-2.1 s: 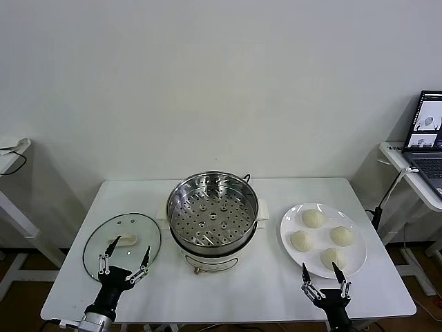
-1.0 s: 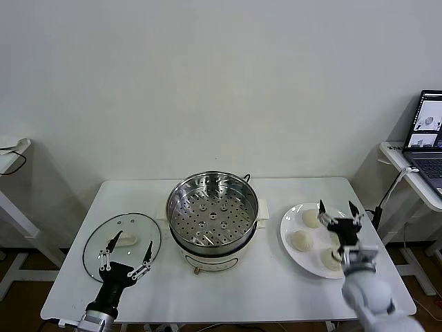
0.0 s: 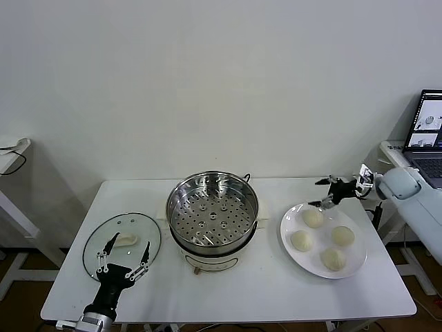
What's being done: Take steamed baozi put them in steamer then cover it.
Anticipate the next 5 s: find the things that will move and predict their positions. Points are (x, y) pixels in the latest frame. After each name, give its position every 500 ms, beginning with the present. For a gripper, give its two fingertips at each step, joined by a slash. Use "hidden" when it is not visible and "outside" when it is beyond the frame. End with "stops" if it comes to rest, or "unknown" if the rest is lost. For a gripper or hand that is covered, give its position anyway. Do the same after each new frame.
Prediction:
white baozi: (313, 219) (313, 219) (313, 219) (311, 218) (311, 216) (307, 203) (275, 173) (248, 176) (223, 187) (208, 194) (208, 194)
robot's left gripper: (116, 233)/(149, 243) (116, 238)/(148, 246) (116, 241)/(148, 250) (115, 243)/(147, 251) (114, 244)/(146, 252) (113, 243)/(146, 251) stops
robot's right gripper: (319, 190)/(316, 210) (322, 197)/(329, 218) (317, 203)/(325, 223) (313, 207)/(320, 227) (313, 211)/(319, 227) (306, 188)/(314, 204) (263, 162)/(281, 175) (225, 178)/(246, 185) (205, 189)/(226, 193) (199, 191)/(223, 195) (234, 171)/(256, 186)

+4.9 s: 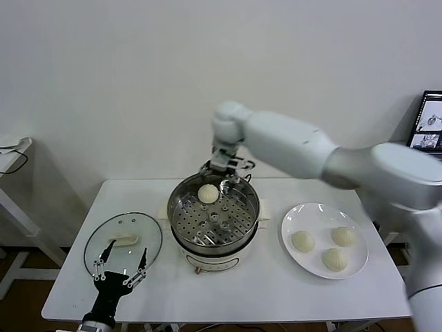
white baozi: (302, 241) (302, 241) (302, 241) (303, 240) (304, 239) (299, 232) (271, 201) (240, 190) (204, 207) (188, 218) (186, 221)
robot's left gripper: (113, 241)/(146, 249) (116, 242)/(148, 250) (114, 246)/(147, 254) (115, 248)/(147, 256) (114, 249)/(147, 257) (117, 246)/(149, 254) (120, 240)/(152, 249) (122, 239)/(154, 248) (119, 239)/(151, 247) stops
robot's right gripper: (220, 175)/(244, 186) (288, 189)/(300, 210) (300, 219)/(307, 241) (301, 227)/(307, 249) (302, 231)/(307, 249) (306, 223)/(312, 240) (279, 180)/(287, 198) (227, 182)/(235, 199) (193, 200)/(200, 217) (185, 209)/(193, 227) (192, 202)/(202, 224)

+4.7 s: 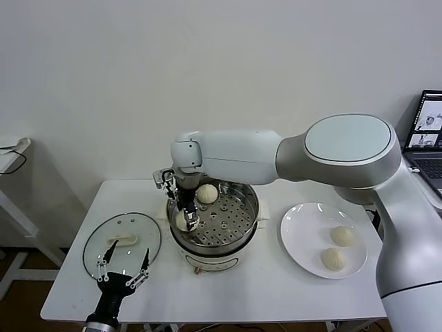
white baozi: (334, 259) (334, 259) (334, 259) (334, 259) (334, 259) (335, 259) (330, 249) (291, 205) (244, 199) (222, 216) (219, 223)
robot's left gripper: (116, 241)/(148, 249) (117, 241)/(149, 249) (117, 244)/(150, 252) (118, 249)/(150, 257) (117, 250)/(149, 258) (116, 250)/(149, 258) (118, 250)/(150, 258) stops
robot's right gripper: (185, 208)/(195, 229) (211, 194)/(224, 216) (291, 199)/(306, 222) (323, 229)/(338, 252) (333, 242)/(348, 266) (332, 249)/(344, 270) (328, 241)/(340, 260) (283, 190)/(301, 203) (232, 194)/(254, 198) (213, 216)/(235, 214) (210, 229)/(232, 225)

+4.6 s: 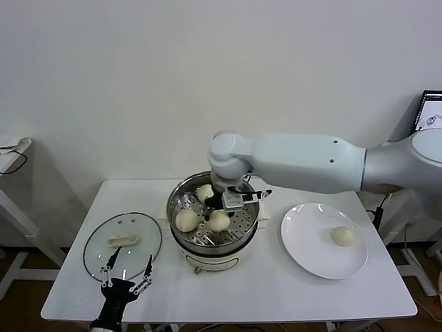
white baozi: (219, 220) (219, 224) (219, 228) stops
white baozi: (343, 236) (343, 236) (343, 236) (343, 236) (343, 236) (343, 236) (343, 236) (343, 235) (331, 215) (292, 196) (250, 193)
robot's right gripper: (211, 220)/(233, 218) (210, 230)/(233, 226) (209, 230)/(237, 226) (225, 197)/(252, 205) (305, 177)/(317, 200) (339, 214)/(346, 236) (343, 224)/(347, 246) (345, 228)/(347, 245) (336, 210)/(340, 227) (285, 181)/(294, 198) (249, 186)/(258, 203)

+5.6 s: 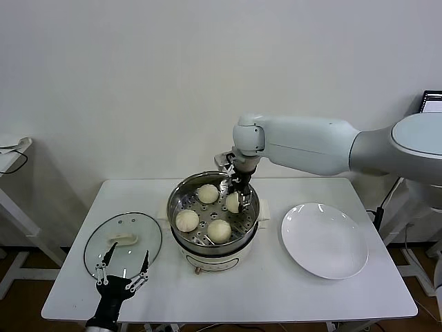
glass lid with white handle: (122, 248) (122, 248) (122, 248) (122, 248) (122, 248) (122, 248) (122, 248) (122, 248) (122, 248) (121, 243) (116, 221)
robot's left gripper: (115, 243)/(148, 251) (114, 243)/(147, 251) (113, 239)/(146, 248) (112, 232)/(144, 241) (108, 225)/(135, 237) (114, 233)/(126, 248) (115, 235)/(122, 249) (117, 226)/(122, 241) (119, 220)/(125, 235) (120, 219)/(124, 232) (121, 224)/(122, 227)
robot's right gripper: (236, 194)/(245, 210) (236, 195)/(247, 216) (230, 191)/(242, 212) (224, 148)/(225, 176) (284, 119)/(260, 136) (326, 174)/(298, 176) (339, 207)/(311, 205) (342, 217)/(314, 214) stops

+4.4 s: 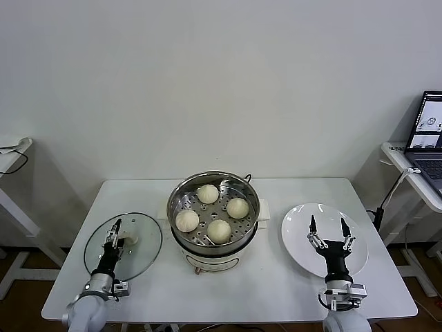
glass lid with white handle: (122, 248) (117, 225) (112, 203) (106, 181) (185, 181) (213, 196) (215, 205) (215, 207) stops
robot's left gripper: (120, 218)/(125, 232) (121, 223)/(123, 228) (103, 209)/(104, 211) (91, 154)/(94, 157) (169, 149)/(171, 152) (206, 164)/(207, 167) (214, 174)/(215, 177) (215, 176)/(215, 179) (215, 178)/(215, 181) stops
robot's right gripper: (345, 219)/(316, 216) (345, 218)/(316, 214) (344, 217)/(315, 214) (347, 213)/(317, 210) (362, 213)/(332, 207) (368, 216)/(338, 209) stops

